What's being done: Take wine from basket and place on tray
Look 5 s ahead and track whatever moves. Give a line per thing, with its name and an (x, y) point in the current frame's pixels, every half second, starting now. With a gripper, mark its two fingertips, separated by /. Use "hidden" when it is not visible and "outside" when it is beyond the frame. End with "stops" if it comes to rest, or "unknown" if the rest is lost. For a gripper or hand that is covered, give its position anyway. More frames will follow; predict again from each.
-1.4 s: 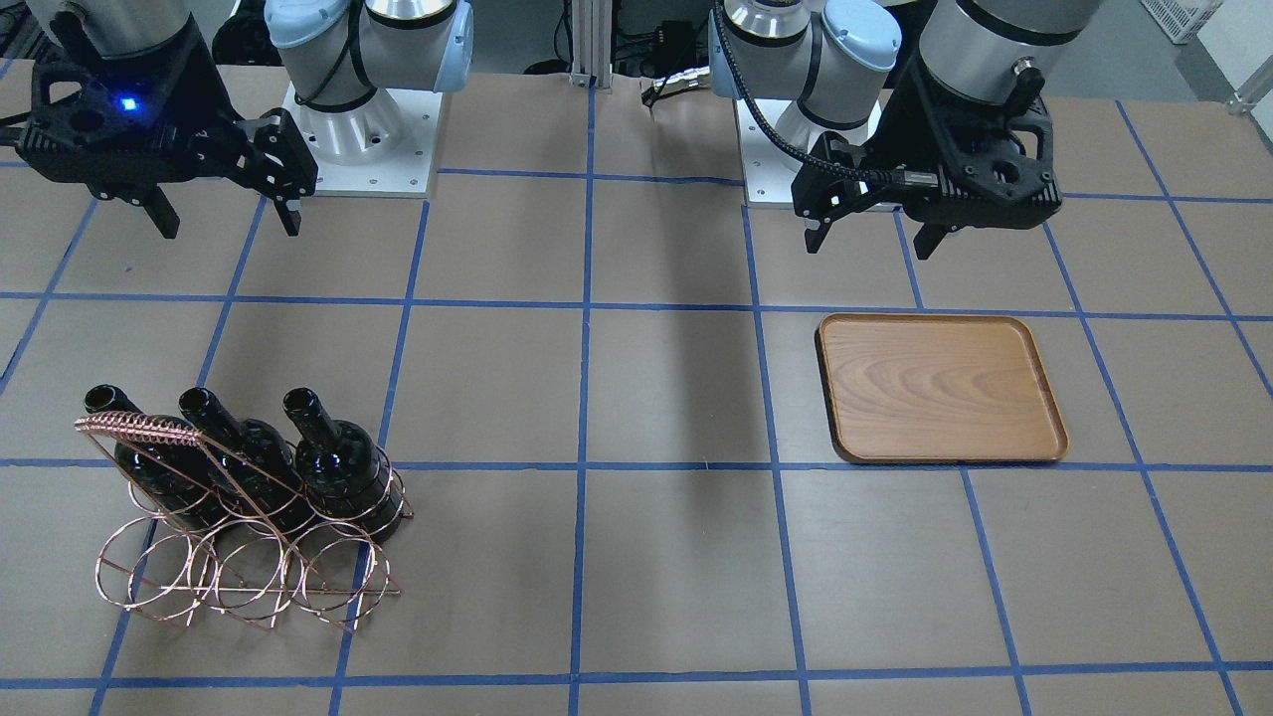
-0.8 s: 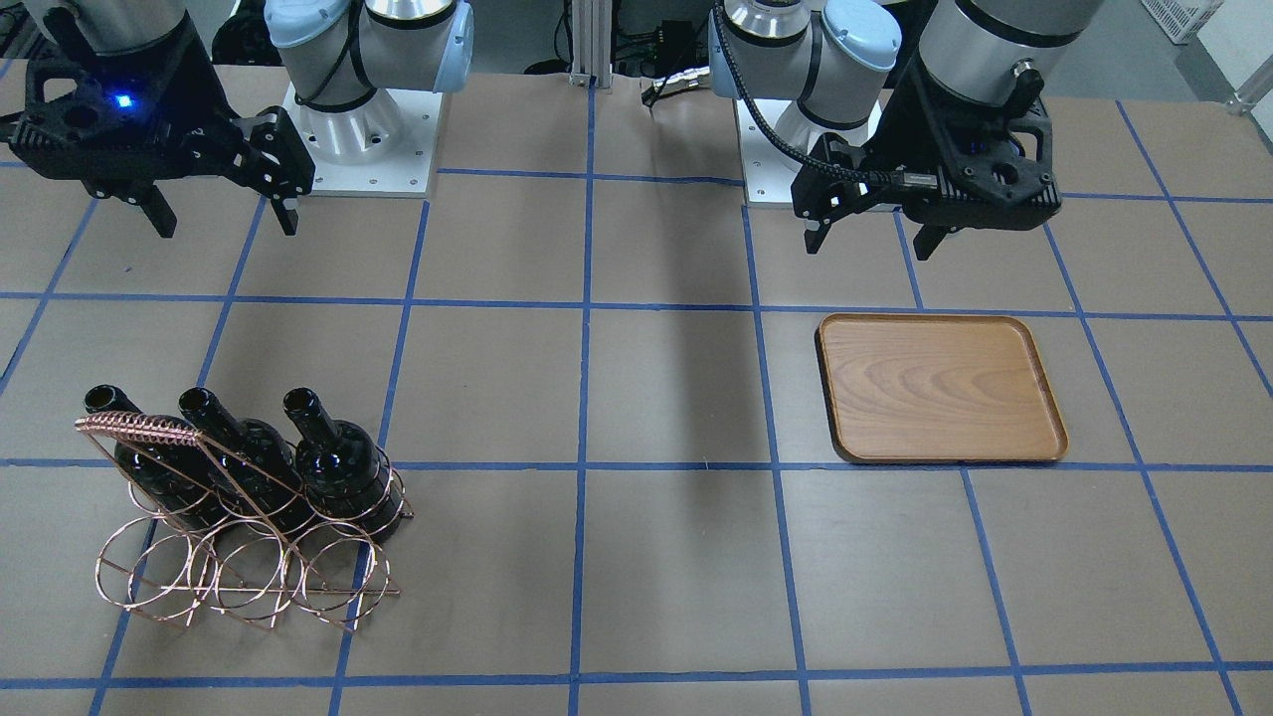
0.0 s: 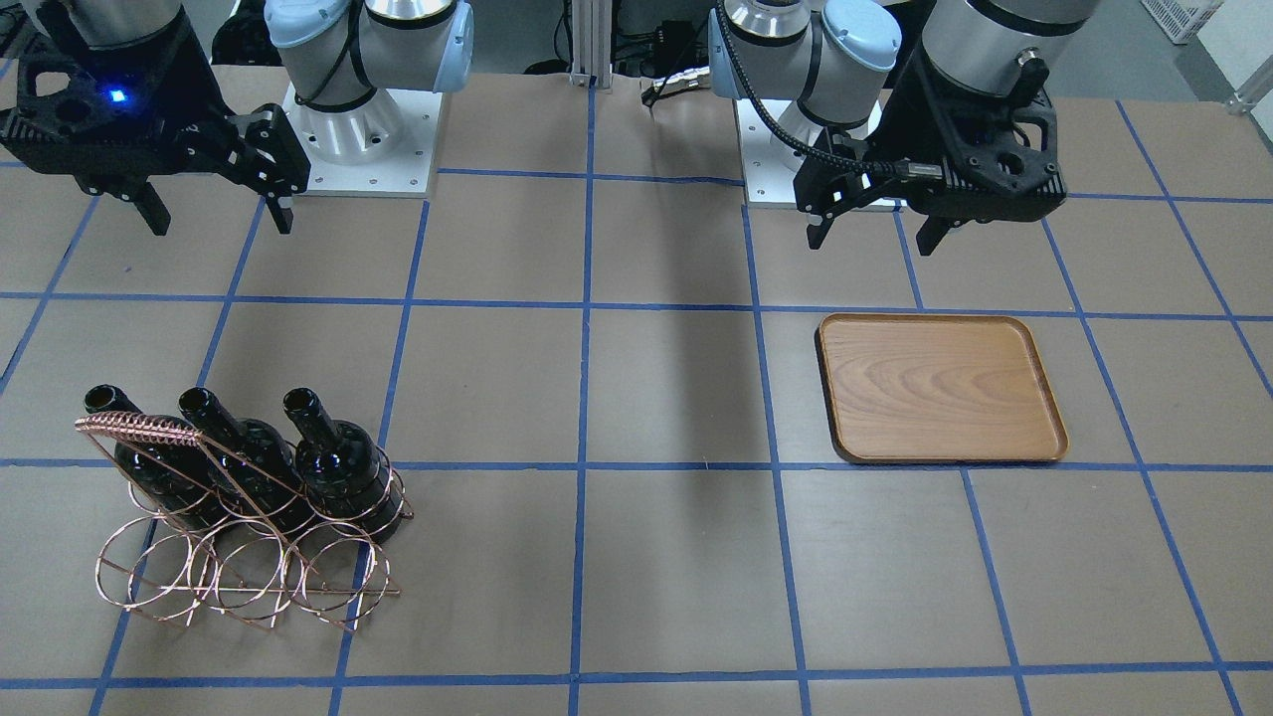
robot's left gripper: (917, 248)/(817, 243) (921, 240)/(820, 235) (922, 235)/(821, 230) (922, 234)/(821, 229) (932, 239)/(830, 236) stops
robot's right gripper: (284, 230)/(170, 231) (283, 234)/(168, 234) (272, 241)/(157, 240) (265, 273)/(151, 273) (272, 352)/(160, 355) (268, 385)/(171, 394) (259, 404)/(163, 411) (257, 409)/(164, 416) (260, 408)/(174, 414) stops

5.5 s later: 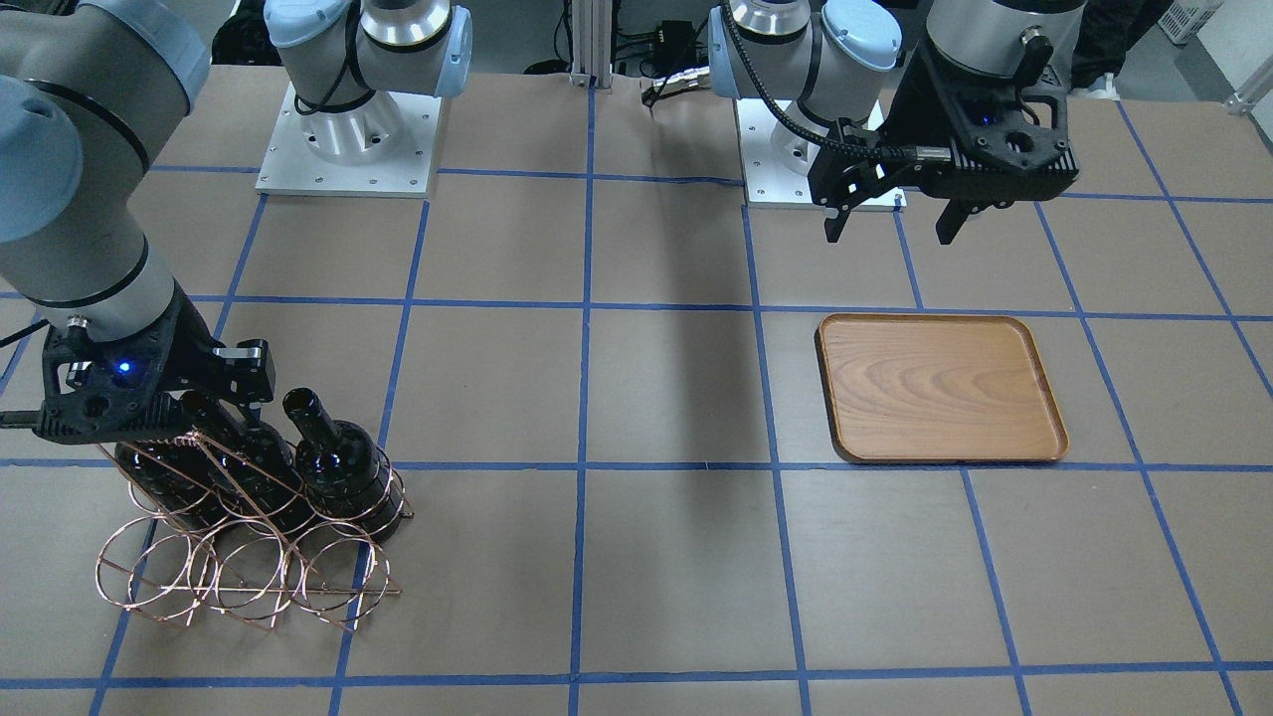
dark wine bottle: (253, 467) (253, 467) (252, 467) (247, 456) (241, 441) (223, 387) (274, 346) (359, 310) (442, 284) (522, 309) (576, 326)
robot's right gripper: (253, 415)/(182, 420) (247, 413)/(188, 417) (241, 412)/(200, 415) (237, 407)/(201, 410) (213, 382)/(174, 385) (194, 295)/(152, 298) (207, 217)/(164, 219) (316, 184)/(276, 185) (447, 195)/(410, 195) (568, 236)/(534, 234) (630, 263)/(599, 260)

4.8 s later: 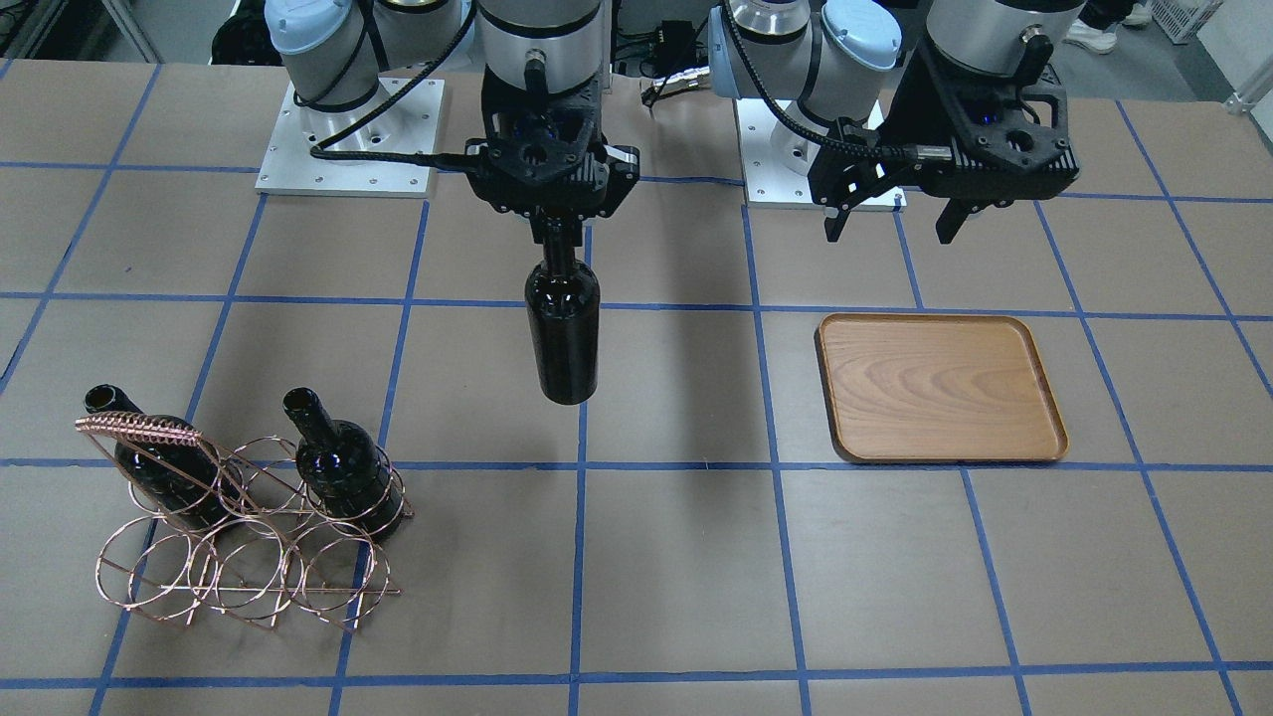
dark wine bottle: (563, 322) (590, 330) (617, 338) (632, 344) (636, 347) (639, 350) (639, 350) (639, 350) (640, 350) (653, 349) (692, 347)
robot's left gripper: (937, 237)/(835, 237) (937, 238)/(835, 237) (935, 238)/(833, 237) (933, 235)/(832, 235) (930, 234)/(829, 234) (878, 247)/(781, 248) (739, 271)/(648, 272) (697, 279)/(615, 280) (688, 288)/(618, 288) (666, 292)/(636, 292) (698, 284)/(668, 282)
robot's right gripper: (604, 248)/(572, 246) (642, 268)/(613, 265) (644, 273)/(616, 271) (656, 275)/(625, 273) (677, 268)/(590, 265) (584, 257)/(481, 256) (455, 258)/(348, 254) (367, 268)/(258, 260) (353, 267)/(243, 257) (316, 267)/(203, 260) (304, 264)/(191, 255)

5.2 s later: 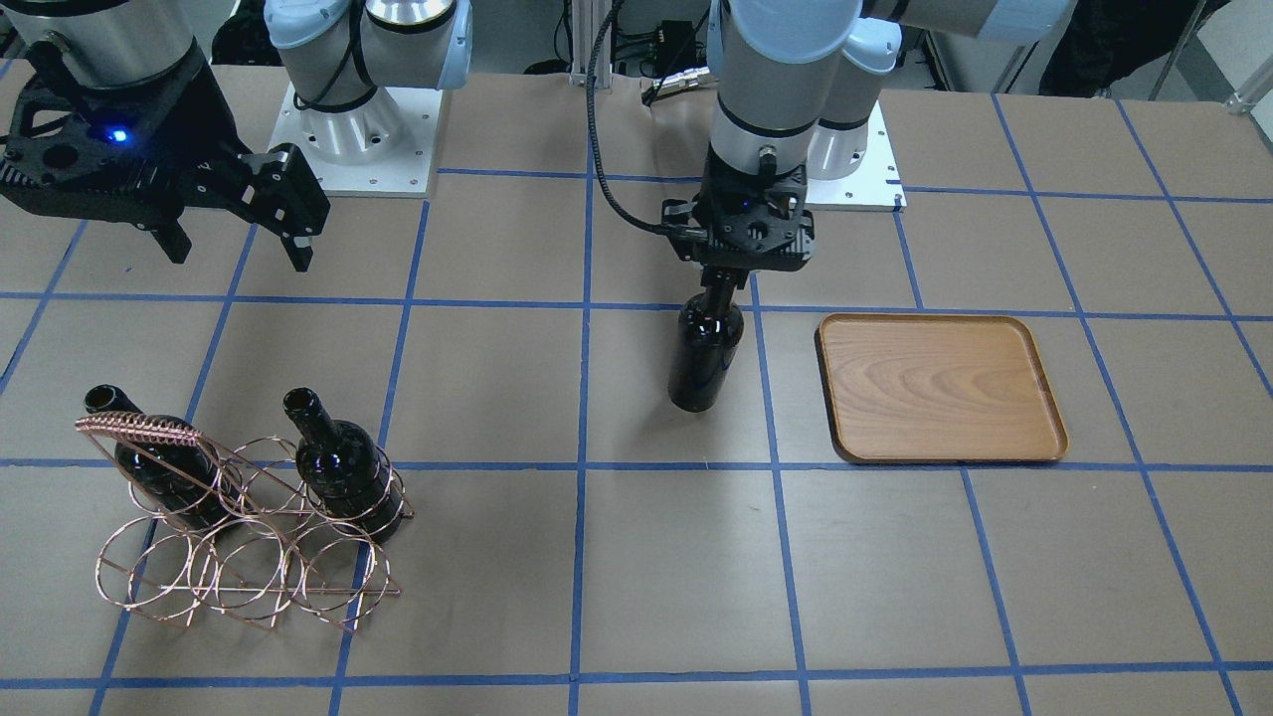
dark wine bottle: (706, 346) (833, 328) (928, 319) (956, 327) (974, 333) stops
robot's left gripper: (738, 281)/(707, 279) (890, 252)/(860, 249) (1006, 261)/(976, 257) (1041, 272)/(1012, 268) (1041, 275)/(1011, 270) (1069, 275)/(998, 264) (1075, 283)/(984, 274) (988, 294)/(884, 292) (904, 292)/(799, 290) (901, 230)/(795, 224) (925, 222)/(821, 215)

